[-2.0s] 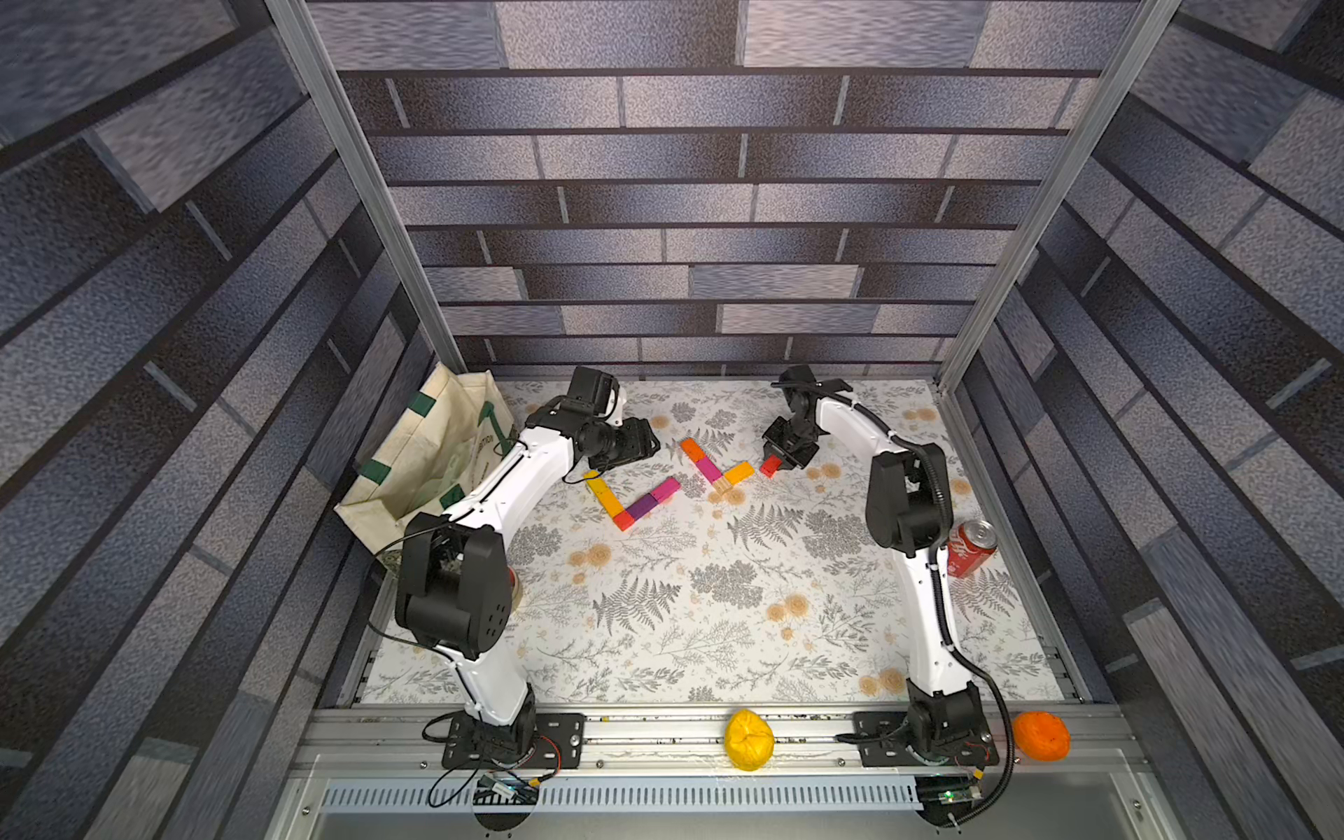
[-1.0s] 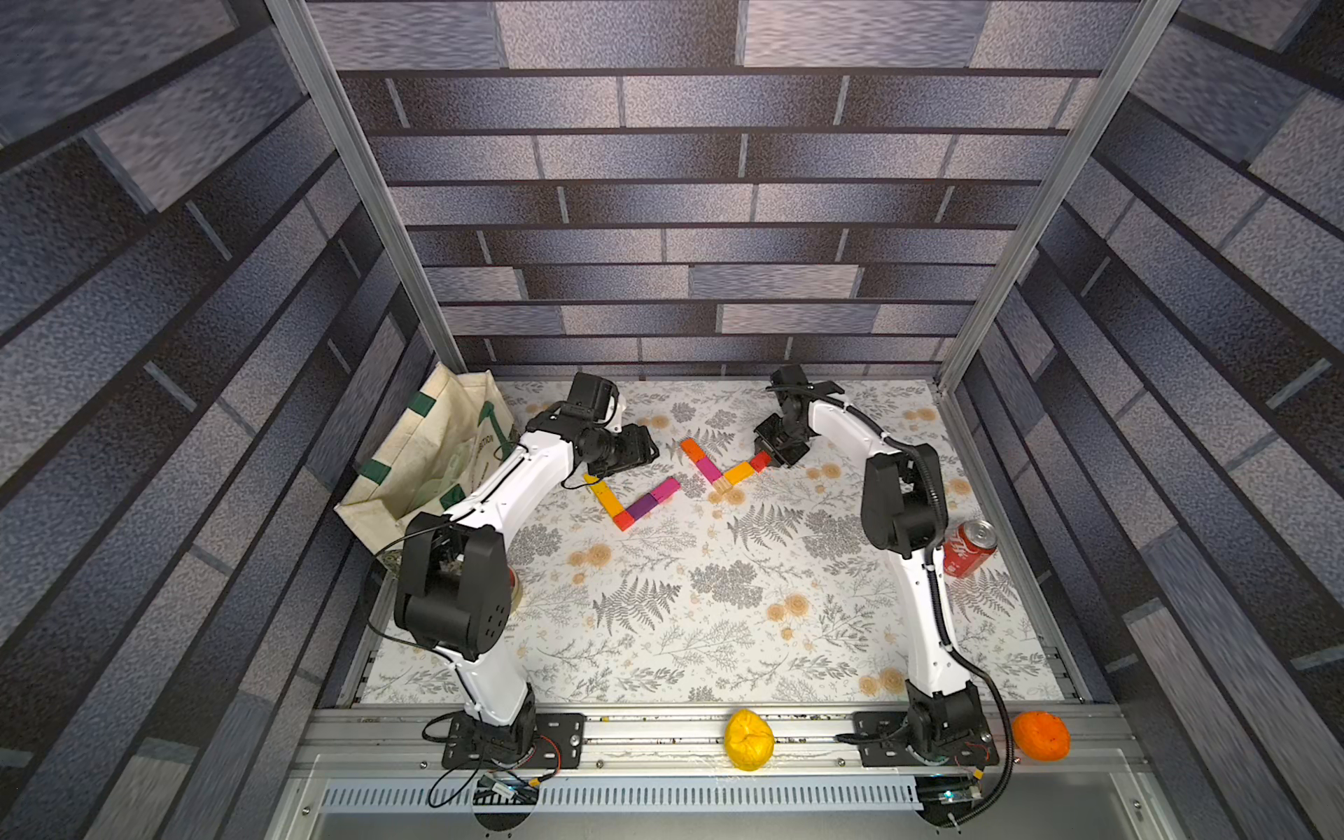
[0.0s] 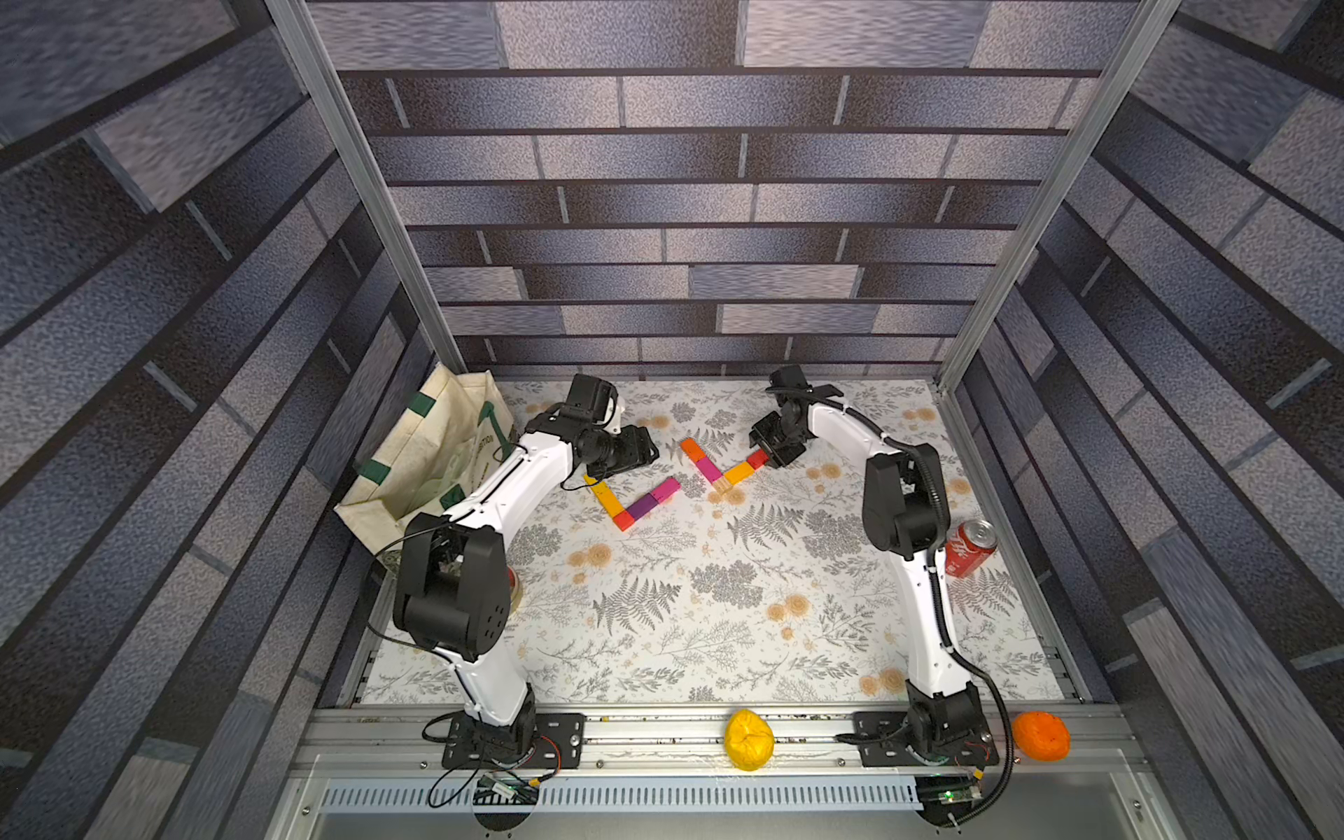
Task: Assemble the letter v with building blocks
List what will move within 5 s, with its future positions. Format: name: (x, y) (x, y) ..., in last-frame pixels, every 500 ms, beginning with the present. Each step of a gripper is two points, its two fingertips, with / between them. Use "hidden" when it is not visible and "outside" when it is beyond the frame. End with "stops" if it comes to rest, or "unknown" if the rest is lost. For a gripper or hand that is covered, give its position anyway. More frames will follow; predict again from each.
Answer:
robot's left gripper: (627, 464)/(657, 454) (626, 462)/(657, 452) (630, 464)/(661, 454) (648, 450)/(679, 442) (661, 447)/(689, 440) (666, 452)/(695, 446) (666, 453)/(695, 446) (683, 436)/(698, 432) (726, 428)/(737, 427) (739, 445)/(750, 443) (747, 451)/(757, 449)
robot's right gripper: (751, 449)/(764, 465) (749, 445)/(767, 468) (755, 462)/(783, 490) (756, 435)/(786, 459) stops

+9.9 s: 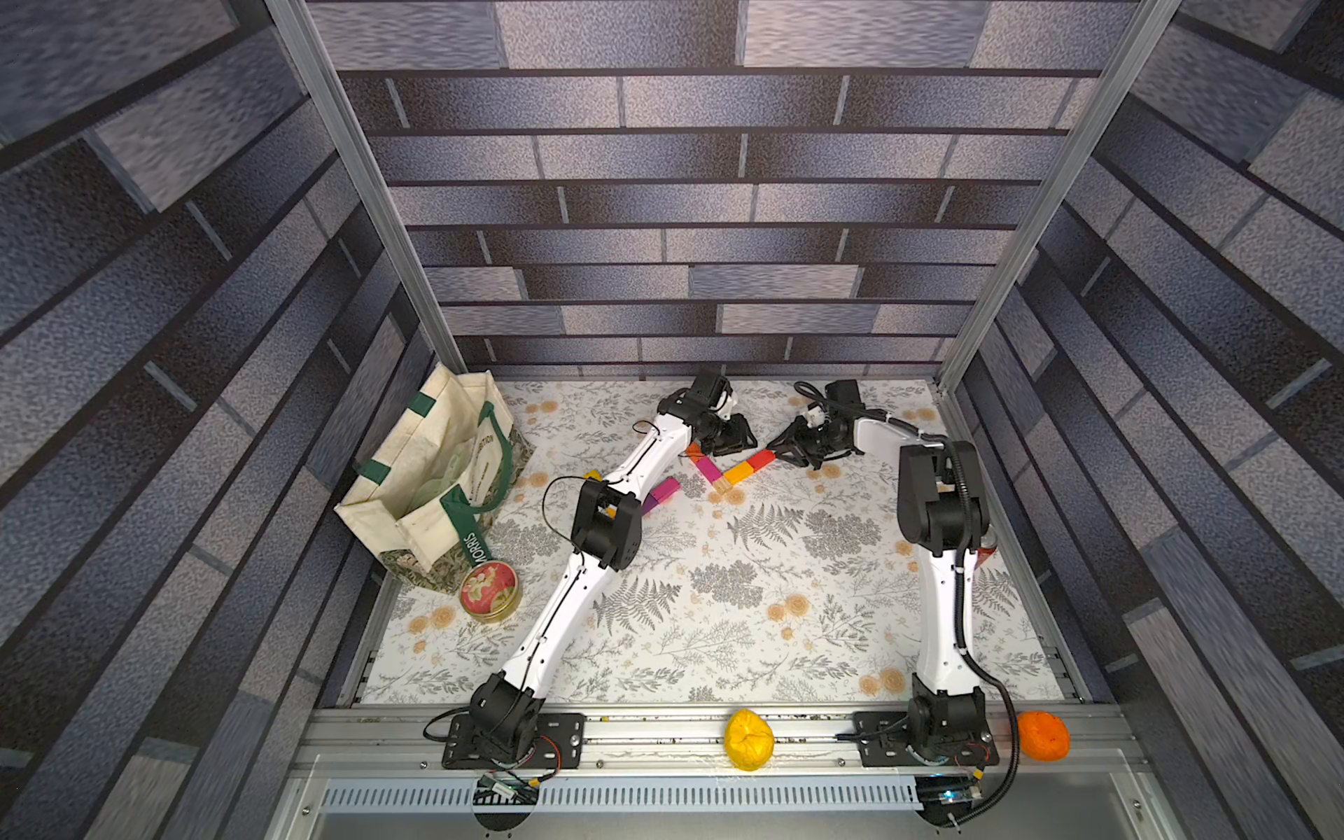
robot's left gripper: (740, 448)/(755, 444) (740, 448)/(755, 444) (739, 448)/(757, 443) (724, 441)/(752, 432) (714, 399)/(743, 389) (731, 374)/(760, 371) (730, 360)/(760, 363) (641, 393)/(675, 396) (589, 437)/(625, 433) (576, 455)/(609, 445) (576, 454)/(609, 442)
robot's right gripper: (768, 448)/(774, 456) (768, 449)/(774, 456) (766, 445)/(776, 456) (766, 436)/(784, 455) (778, 418)/(798, 439) (796, 425)/(818, 446) (789, 460)/(809, 474) (775, 483)/(792, 493) (752, 511)/(752, 511) (736, 498)/(737, 498) (731, 492)/(731, 492)

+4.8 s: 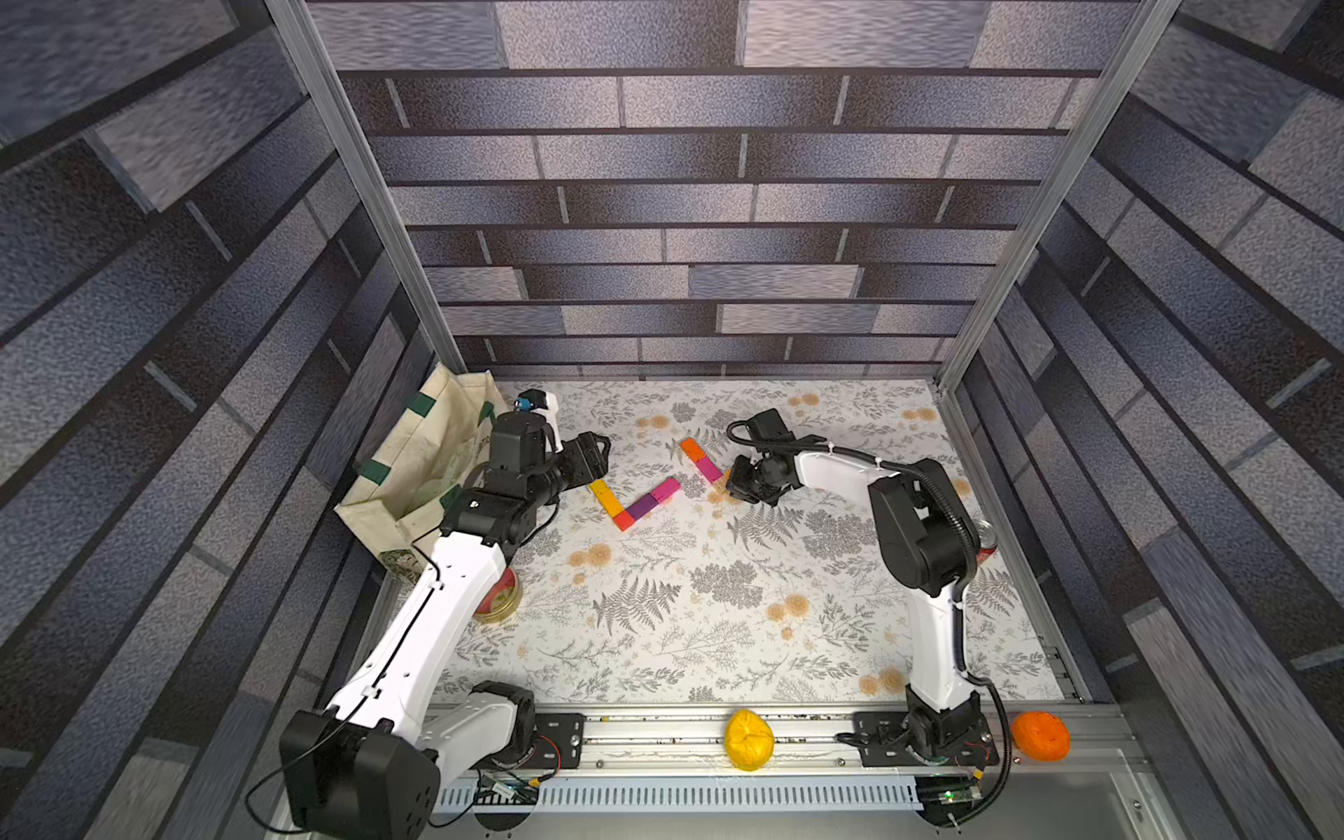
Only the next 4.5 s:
robot's left gripper: (576, 454)/(609, 443) (575, 456)/(608, 444) (576, 456)/(609, 445) (559, 449)/(596, 436) (511, 448)/(560, 428) (478, 499)/(525, 470) (482, 499)/(531, 479) (509, 490)/(558, 483) stops
robot's right gripper: (732, 493)/(733, 493) (729, 490)/(729, 490) (730, 492)/(730, 492) (754, 456)/(755, 457) (840, 444)/(854, 446) (866, 492)/(925, 500) (867, 500)/(920, 509) (866, 484)/(918, 492) (852, 488)/(902, 492) (851, 487)/(900, 490)

